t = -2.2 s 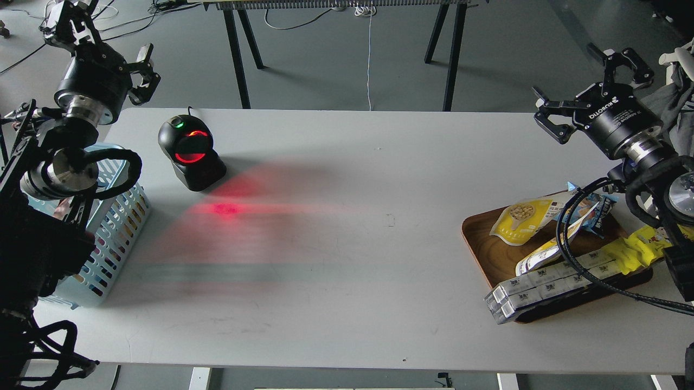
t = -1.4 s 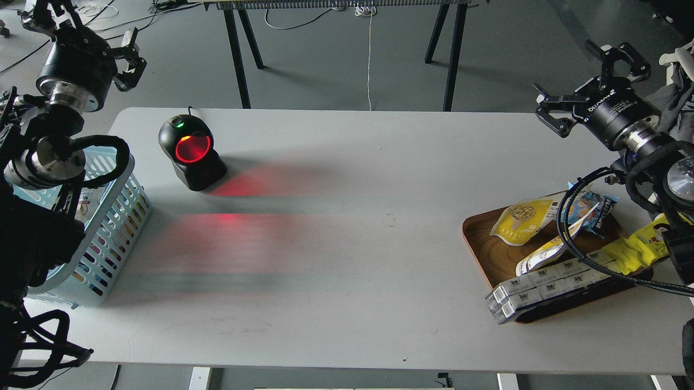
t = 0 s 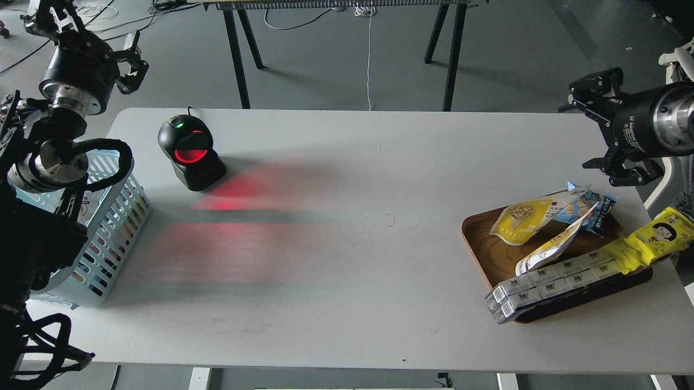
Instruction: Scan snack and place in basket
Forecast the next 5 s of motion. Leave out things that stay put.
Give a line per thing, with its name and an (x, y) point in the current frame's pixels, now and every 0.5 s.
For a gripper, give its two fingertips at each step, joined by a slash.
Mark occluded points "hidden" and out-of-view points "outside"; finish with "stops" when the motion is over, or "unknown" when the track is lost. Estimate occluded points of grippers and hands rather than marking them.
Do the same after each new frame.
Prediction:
yellow and white snack pouch: (531, 218) (531, 218) (531, 218) (531, 218) (530, 219) (534, 220) (536, 146) (498, 71) (390, 100) (322, 139) (323, 157)
robot's right gripper: (564, 108)/(584, 160) (545, 146)/(567, 191) (550, 163)/(566, 195) (554, 174)/(566, 199) (550, 197)/(550, 198) (551, 191)/(551, 191) (559, 108)/(559, 108) (527, 26)/(527, 26) (401, 55)/(401, 55) (325, 104)/(325, 104) (334, 128)/(334, 128)

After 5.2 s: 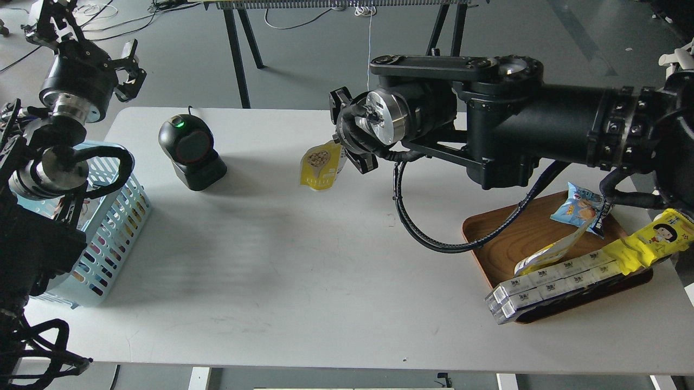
yellow and white snack pouch: (324, 165) (332, 184) (334, 186) (335, 185) (335, 185) (335, 185) (335, 185) (335, 185) (336, 186) (337, 188) (342, 164)
robot's left gripper: (90, 7)/(142, 49) (92, 8)/(143, 50) (87, 7)/(138, 50) outside/(83, 6) outside/(101, 29) (218, 100)/(172, 71) (354, 156)/(315, 120) (350, 185)/(314, 158) (350, 192)/(324, 176) (332, 178)/(331, 178) (338, 157)/(338, 157)
robot's right gripper: (340, 137)/(340, 137) (341, 149)/(348, 166) (331, 117)/(349, 163) (390, 10)/(390, 68) (581, 13)/(537, 58) (647, 57)/(593, 88) (660, 52)/(603, 83) stops

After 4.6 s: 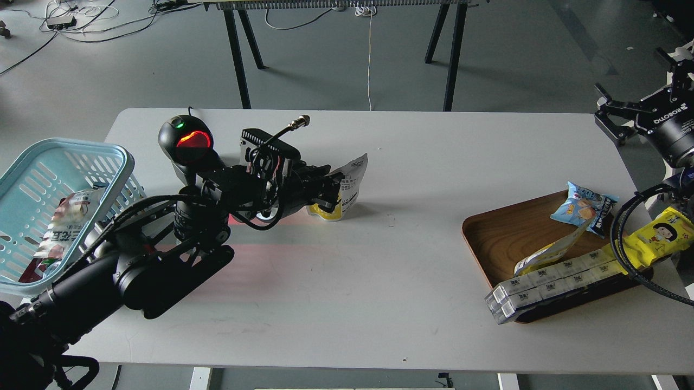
yellow and white snack pouch: (337, 188) (343, 157) (329, 129) (272, 98) (235, 100) (232, 136) (236, 143) (256, 168) (259, 163) (160, 93) (70, 98)
robot's left gripper: (330, 175)/(330, 175) (338, 150)/(338, 150) (326, 122)/(326, 122) (254, 88)/(254, 88) (217, 96)/(217, 96) (217, 121)/(217, 121) (223, 129)/(223, 129) (247, 155)/(247, 155) (248, 155)/(248, 155) (148, 51)/(148, 51) (23, 74)/(23, 74)

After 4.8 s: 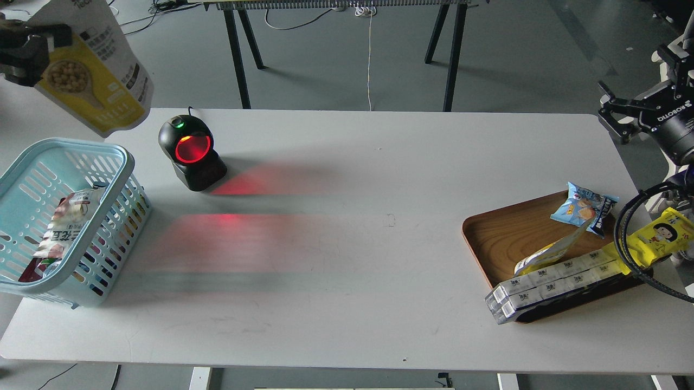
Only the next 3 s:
yellow and white snack pouch: (91, 65) (24, 168) (25, 206) (29, 229) (47, 238) (59, 241) (59, 241)
robot's left gripper: (48, 38)/(48, 38) outside outside (12, 222)/outside outside outside outside/(163, 3)
robot's right gripper: (657, 49)/(601, 81) (658, 48)/(602, 80) (652, 51)/(596, 83) (649, 53)/(594, 85) (650, 48)/(594, 81) (614, 36)/(561, 75) (633, 30)/(579, 73)

